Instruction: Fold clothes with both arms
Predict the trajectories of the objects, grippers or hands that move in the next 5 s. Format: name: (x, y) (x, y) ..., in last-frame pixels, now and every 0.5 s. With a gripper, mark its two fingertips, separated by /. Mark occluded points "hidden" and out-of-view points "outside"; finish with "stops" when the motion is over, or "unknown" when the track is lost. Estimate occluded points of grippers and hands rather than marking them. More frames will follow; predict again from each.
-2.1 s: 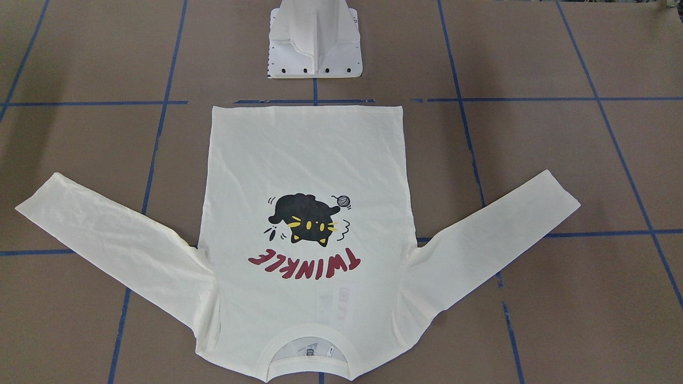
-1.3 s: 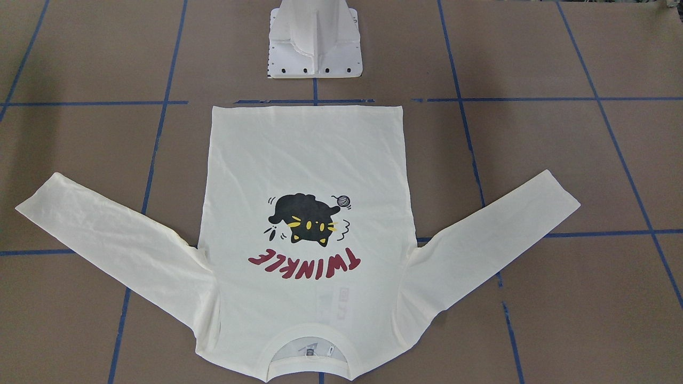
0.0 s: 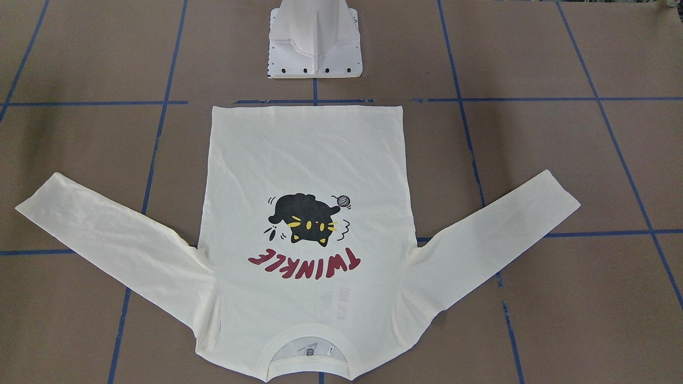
white long-sleeved shirt with cat print: (307, 241) (307, 241) (307, 241) (308, 241) (308, 241) (309, 241) (314, 241) (320, 241) (326, 241) (331, 240) (332, 240)
robot's right gripper: outside outside (24, 209)/(1, 209) (30, 209)/(12, 210) (24, 210)/(24, 210) (35, 209)/(35, 209) (59, 200)/(59, 200) (137, 215)/(136, 214) (271, 268)/(270, 268) (365, 255)/(364, 255) (410, 246)/(409, 246)

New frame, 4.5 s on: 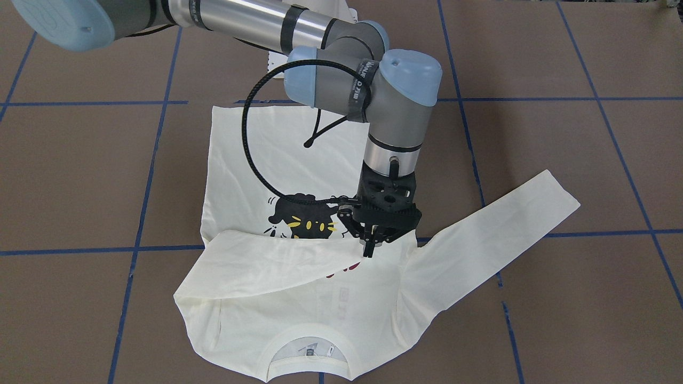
robot's left gripper: outside outside outside outside outside (667, 171)/(623, 152) (602, 173)/(564, 156) (576, 174)/(543, 159) (568, 178)/(543, 167) (564, 180)/(543, 171) (563, 180)/(543, 171)
robot's right gripper: (365, 255)/(364, 255) (410, 246)/(409, 246) (429, 246)/(416, 244) (409, 260)/(358, 250) (300, 275)/(244, 271) (151, 255)/(93, 261) (58, 214)/(1, 224) (50, 206)/outside stops

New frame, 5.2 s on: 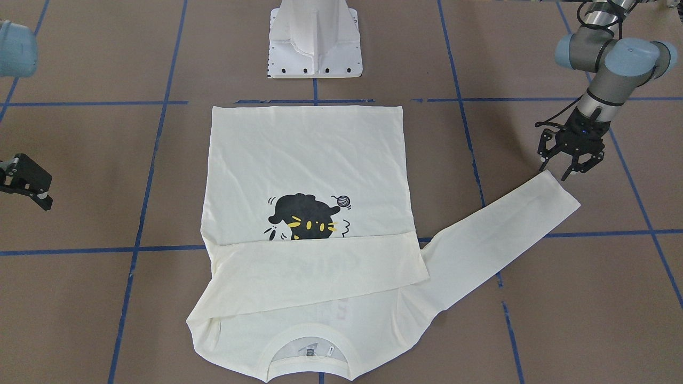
robot's left gripper: (562, 180)/(542, 171) (556, 180)/(541, 173) (547, 179)/(547, 179) (541, 186)/(541, 185) (559, 187)/(537, 177) (567, 186)/(539, 174) (564, 186)/(540, 175) (559, 185)/(543, 178) (549, 183)/(549, 183) (547, 199)/(547, 199) (530, 239)/(530, 239)
robot's right gripper: (49, 206)/outside (49, 206)/outside (49, 204)/outside (47, 204)/outside (47, 204)/outside (47, 204)/outside (47, 204)/outside (46, 204)/outside (46, 204)/outside (32, 201)/outside outside

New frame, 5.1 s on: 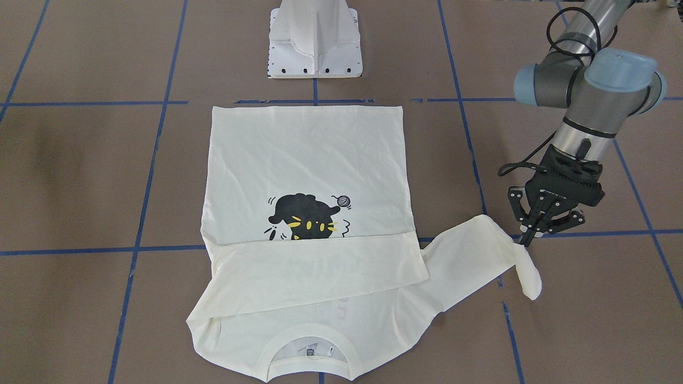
white long-sleeved shirt with cat print: (328, 241) (319, 241) (314, 241) (312, 241) stops
robot's left gripper: (524, 244)/(523, 244) (430, 281)/(430, 280) (289, 253)/(288, 253) (256, 227)/(255, 226) (269, 230)/(238, 213) (333, 240)/(293, 217) (454, 249)/(411, 224) (521, 240)/(478, 214) (531, 235)/(487, 212) stops
robot's right gripper: outside outside outside outside outside outside (147, 227)/(95, 229) (252, 223)/(210, 224) (292, 221)/(261, 221) (280, 229)/(258, 232) (276, 230)/(260, 233)

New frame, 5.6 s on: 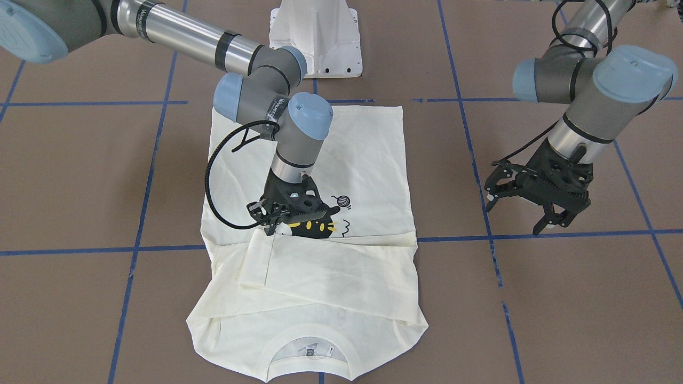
robot's right gripper: (269, 232)/(267, 233) (270, 233)/(269, 233) (277, 234)/(259, 237) (277, 237)/(263, 240) (270, 239)/(268, 240) (261, 241)/(261, 241) (230, 235)/(230, 235) (224, 229)/(208, 231) (240, 230)/(199, 237) (247, 242)/(205, 247) (245, 253)/(203, 256)

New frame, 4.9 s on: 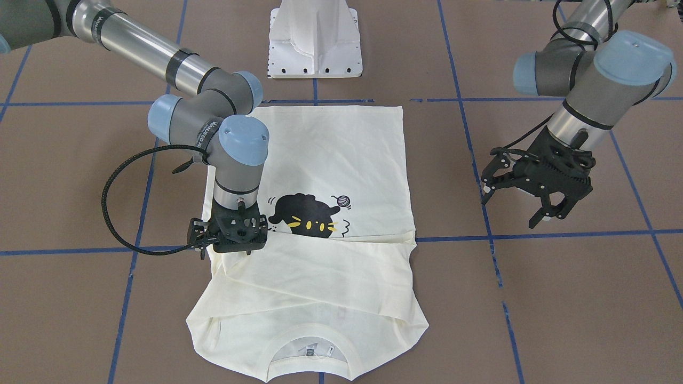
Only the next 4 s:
robot's left gripper: (528, 225)/(485, 203) (527, 226)/(483, 204) (526, 226)/(483, 203) (516, 216)/(474, 194) (470, 160)/(431, 145) (426, 115)/(396, 108) (400, 110)/(384, 109) (402, 113)/(387, 112) (405, 116)/(390, 115)
robot's right gripper: (246, 252)/(204, 256) (233, 260)/(191, 264) (213, 269)/(169, 276) (225, 241)/(179, 247) (233, 170)/(194, 170) (242, 119)/(212, 119) (244, 109)/(216, 109) stops

